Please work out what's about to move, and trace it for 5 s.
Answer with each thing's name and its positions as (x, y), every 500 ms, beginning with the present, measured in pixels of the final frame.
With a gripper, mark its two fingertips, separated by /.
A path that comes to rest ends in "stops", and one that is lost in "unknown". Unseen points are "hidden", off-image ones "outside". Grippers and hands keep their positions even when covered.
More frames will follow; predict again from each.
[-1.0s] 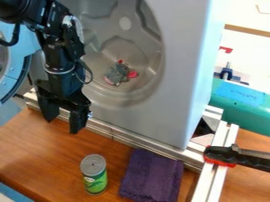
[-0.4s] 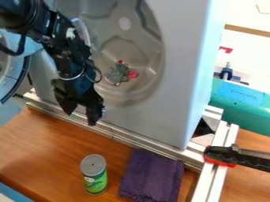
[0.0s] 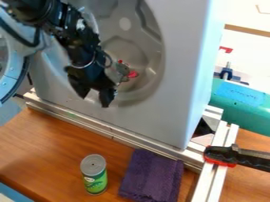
grey plush mouse: (120, 73) (120, 73) (120, 73) (119, 75) (118, 83) (76, 106) (46, 133) (32, 164) (27, 175) (26, 177) (26, 178)
black robot gripper: (83, 98)/(105, 107) (86, 89)/(107, 97) (89, 79)/(110, 88) (99, 84)/(113, 90) (104, 91)/(108, 93) (59, 113)/(65, 115) (27, 139)/(33, 141) (14, 173)/(21, 175) (18, 186)/(24, 187) (10, 161)/(34, 160) (11, 156)/(48, 154)

